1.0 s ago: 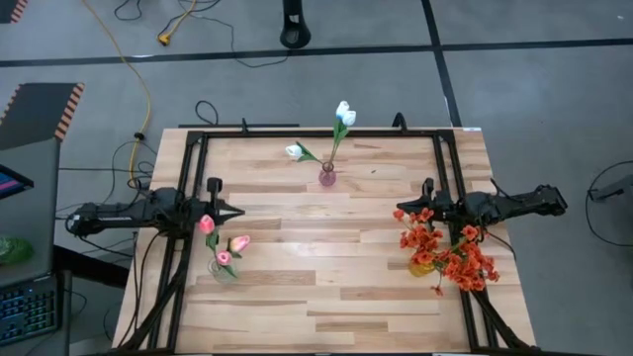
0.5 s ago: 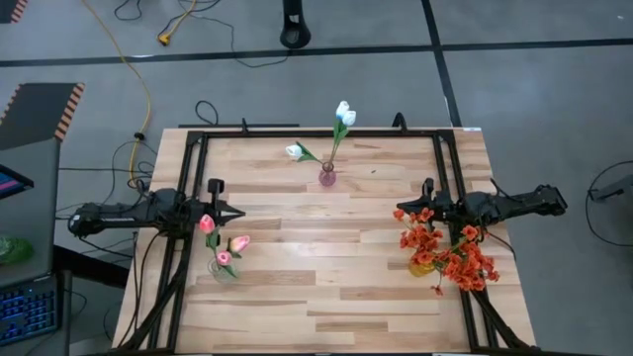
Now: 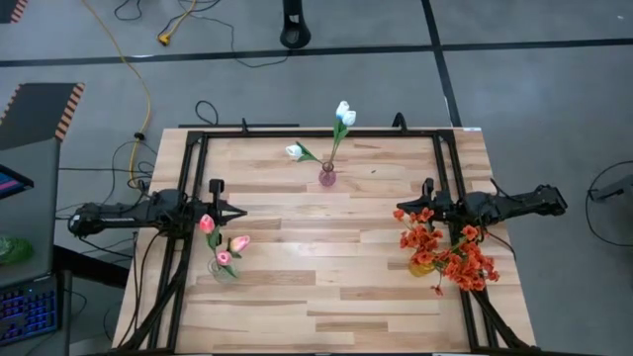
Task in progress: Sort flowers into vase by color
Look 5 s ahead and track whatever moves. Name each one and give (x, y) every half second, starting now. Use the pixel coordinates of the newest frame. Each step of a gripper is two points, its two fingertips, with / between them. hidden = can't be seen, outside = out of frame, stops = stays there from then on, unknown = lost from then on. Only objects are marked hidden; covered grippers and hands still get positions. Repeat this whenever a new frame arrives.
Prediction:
robot's right gripper: (397, 206)/(397, 205) (397, 207)/(397, 206) (397, 206)/(397, 205) (397, 193)/(398, 191) (397, 187)/(398, 186) (395, 197)/(395, 196) stops

